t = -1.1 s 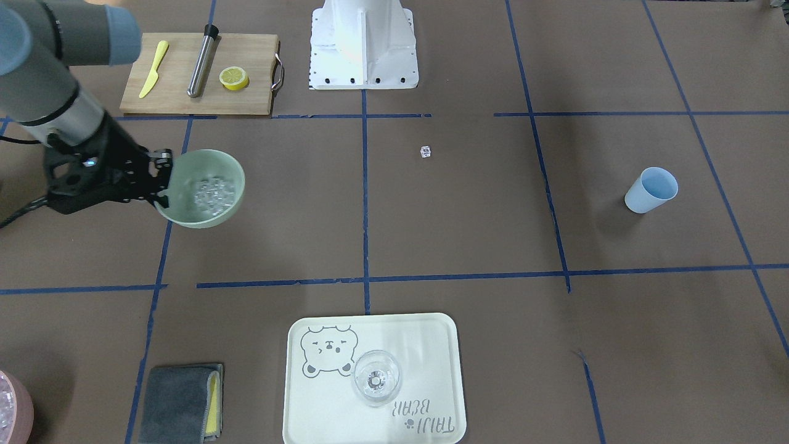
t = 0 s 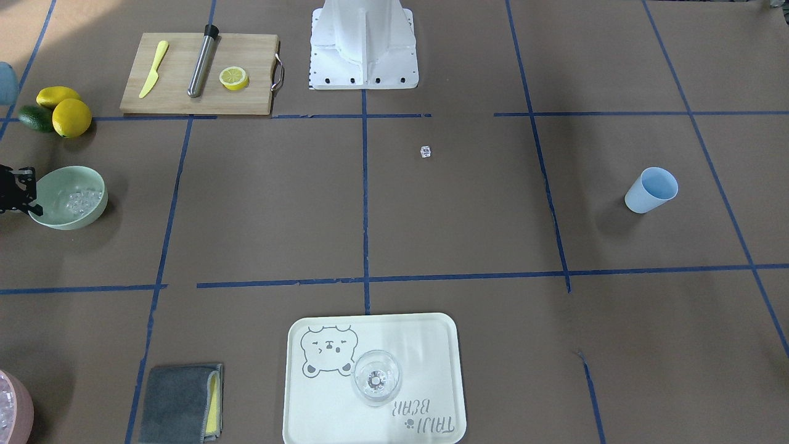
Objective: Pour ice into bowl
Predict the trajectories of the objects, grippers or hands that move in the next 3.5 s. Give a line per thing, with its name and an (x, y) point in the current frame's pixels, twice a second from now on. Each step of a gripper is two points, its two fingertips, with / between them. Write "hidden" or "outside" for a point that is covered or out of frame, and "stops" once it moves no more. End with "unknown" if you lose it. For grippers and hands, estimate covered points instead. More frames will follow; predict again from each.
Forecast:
robot's right gripper: (41, 215)/(39, 215) (49, 213)/(33, 220) outside outside outside stops

